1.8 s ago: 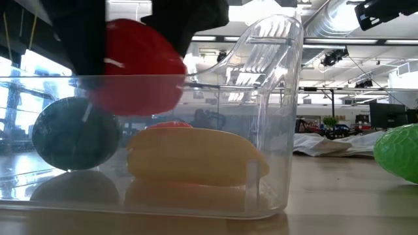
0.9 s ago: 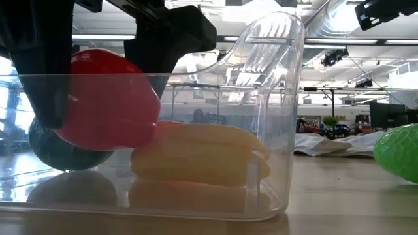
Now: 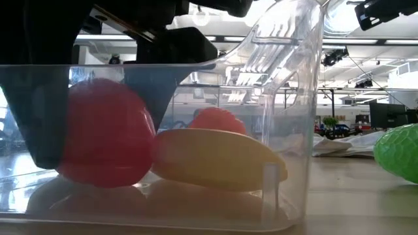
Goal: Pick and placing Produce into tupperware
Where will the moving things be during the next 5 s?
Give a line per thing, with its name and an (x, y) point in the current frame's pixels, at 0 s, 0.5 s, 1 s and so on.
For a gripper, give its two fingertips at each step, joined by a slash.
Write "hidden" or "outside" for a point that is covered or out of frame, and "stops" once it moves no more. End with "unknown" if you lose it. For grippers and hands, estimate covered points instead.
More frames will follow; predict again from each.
robot's left gripper: (146, 131)/(67, 132) (147, 131)/(73, 132) (146, 130)/(54, 129) (146, 87)/(65, 60) (208, 33)/(186, 14) (232, 38)/(232, 29) (248, 69)/(252, 68) (250, 104)/(255, 101) (240, 120)/(246, 118) (223, 126)/(227, 125) (219, 133)/(223, 132)

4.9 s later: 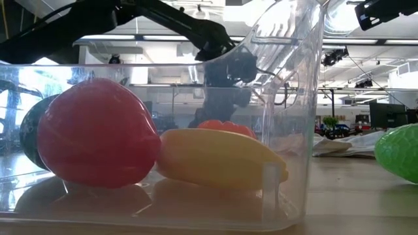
robot's left gripper: (220, 132)/(223, 131) (218, 135)/(222, 133) (217, 135)/(222, 131) (221, 133)/(226, 128) (223, 134)/(227, 129) (219, 135)/(217, 133) (222, 135)/(215, 134) (223, 135)/(210, 134) (226, 135)/(213, 134) (234, 134)/(219, 135) (232, 136)/(217, 137)

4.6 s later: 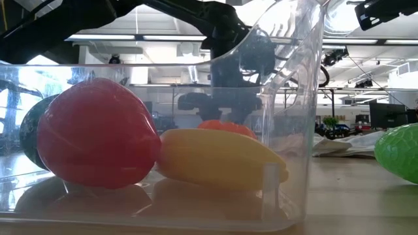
red toy strawberry: hidden hidden hidden hidden hidden hidden hidden (231, 116) (221, 80) (206, 33) (197, 37)
robot's left gripper: (234, 134)/(219, 135) (231, 137)/(215, 138) (226, 139)/(211, 139) (224, 142)/(209, 142) (222, 141)/(211, 142) (223, 141)/(211, 142) (222, 141)/(212, 142) (230, 124)/(222, 125) (232, 78)/(225, 75) (206, 20)/(193, 8) outside

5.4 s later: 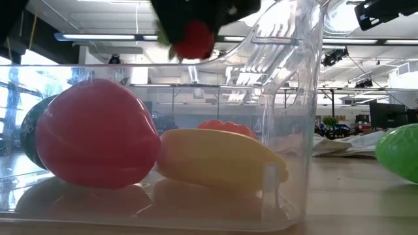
red toy pepper: (99, 134) (95, 134) (78, 135) (75, 135) (63, 135) (51, 135) (74, 136) (75, 135) (79, 136) stops
red toy strawberry: (189, 40) (184, 94) (158, 132) (156, 133) (151, 142) (145, 151) (142, 156) stops
yellow toy starfruit: (221, 160) (219, 160) (211, 160) stops
robot's left gripper: (204, 42)/(182, 27) (194, 94)/(170, 85) (176, 126)/(149, 120) (174, 125)/(147, 118) (177, 125)/(148, 117) (178, 124)/(133, 108) (191, 60)/(156, 36) (231, 12)/(215, 2) (229, 1)/outside (226, 16)/(216, 7) (217, 35)/(205, 23)

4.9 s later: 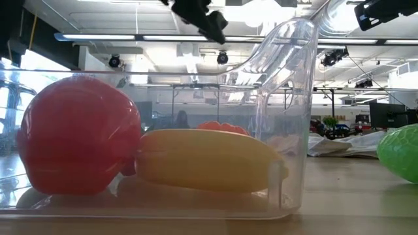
robot's left gripper: (225, 33)/(214, 21) (193, 2)/outside (162, 15)/(151, 2) (139, 1)/outside outside outside (117, 7)/outside (103, 12)/(86, 6) stops
robot's right gripper: (368, 15)/(366, 16) (368, 15)/(366, 16) (368, 15)/(366, 16) (368, 15)/(366, 16) (368, 15)/(366, 16) (368, 15)/(366, 16) (368, 15)/(366, 16) (368, 15)/(366, 16) (368, 15)/(366, 16) (360, 5)/(358, 6) outside

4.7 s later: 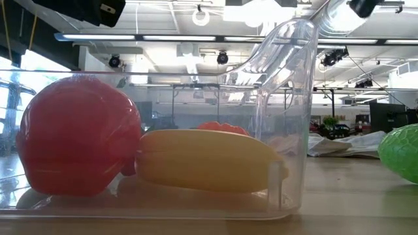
robot's right gripper: outside outside (362, 19)/(363, 20) outside outside outside outside outside outside outside outside

